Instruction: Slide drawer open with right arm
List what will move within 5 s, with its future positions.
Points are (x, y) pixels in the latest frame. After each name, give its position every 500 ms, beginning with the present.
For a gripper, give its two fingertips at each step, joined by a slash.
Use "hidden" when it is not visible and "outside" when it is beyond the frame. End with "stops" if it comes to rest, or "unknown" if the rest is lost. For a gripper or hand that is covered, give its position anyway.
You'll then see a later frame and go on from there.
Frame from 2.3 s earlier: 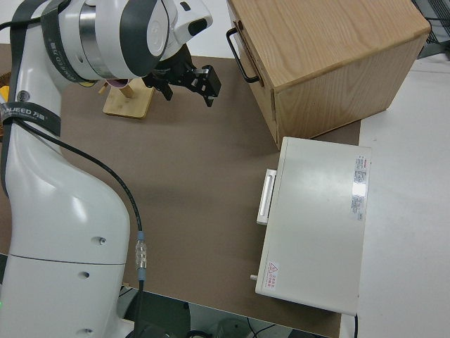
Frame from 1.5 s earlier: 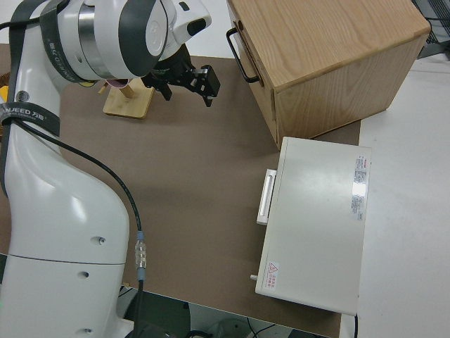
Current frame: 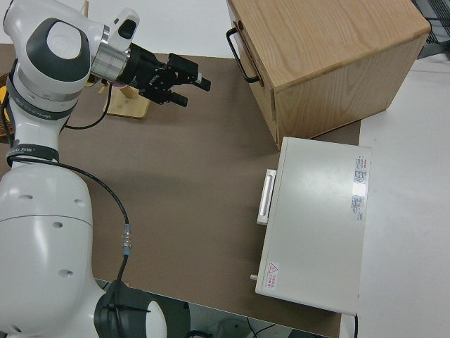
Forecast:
wooden drawer with black handle: (298, 44) (298, 44) (298, 44) (298, 44) (298, 44) (298, 44) (298, 44) (298, 44) (297, 44) (286, 49) (260, 60)
robot's right gripper: (209, 88)/(187, 103) (216, 72)/(202, 94) (220, 54)/(213, 81) (223, 41)/(224, 70) (231, 37)/(235, 65) (237, 38)/(241, 64) (236, 36)/(241, 61) (242, 40)/(244, 53) (244, 47)/(245, 52) (233, 52)/(234, 57) (204, 63)/(206, 68)

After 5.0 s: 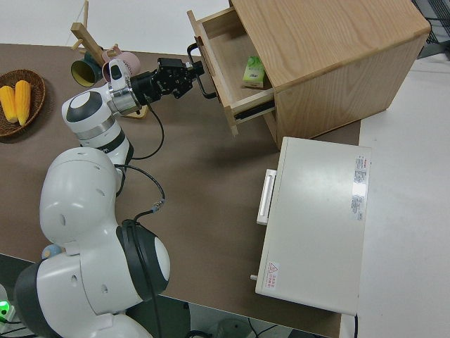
wooden drawer with black handle: (260, 60) (243, 67) (225, 75) (211, 81) (209, 82) stops
small green carton: (255, 72) (237, 80) (219, 87) (204, 94) (202, 95) stops
robot's right gripper: (204, 63)/(206, 68) (181, 74)/(182, 78) (162, 83)/(165, 87) (147, 89)/(150, 93) (145, 90)/(148, 94) (138, 86)/(146, 98) (123, 84)/(136, 102) (112, 93)/(120, 109) (110, 97)/(107, 111) (129, 99)/(109, 104) (149, 98)/(117, 95)

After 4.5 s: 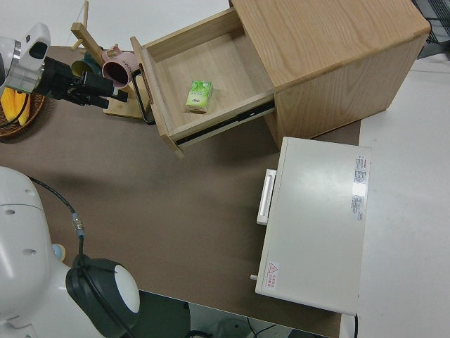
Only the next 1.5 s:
robot's right gripper: (128, 99)/(109, 105) (147, 99)/(115, 96) (187, 97)/(149, 96) (206, 95)/(167, 95)

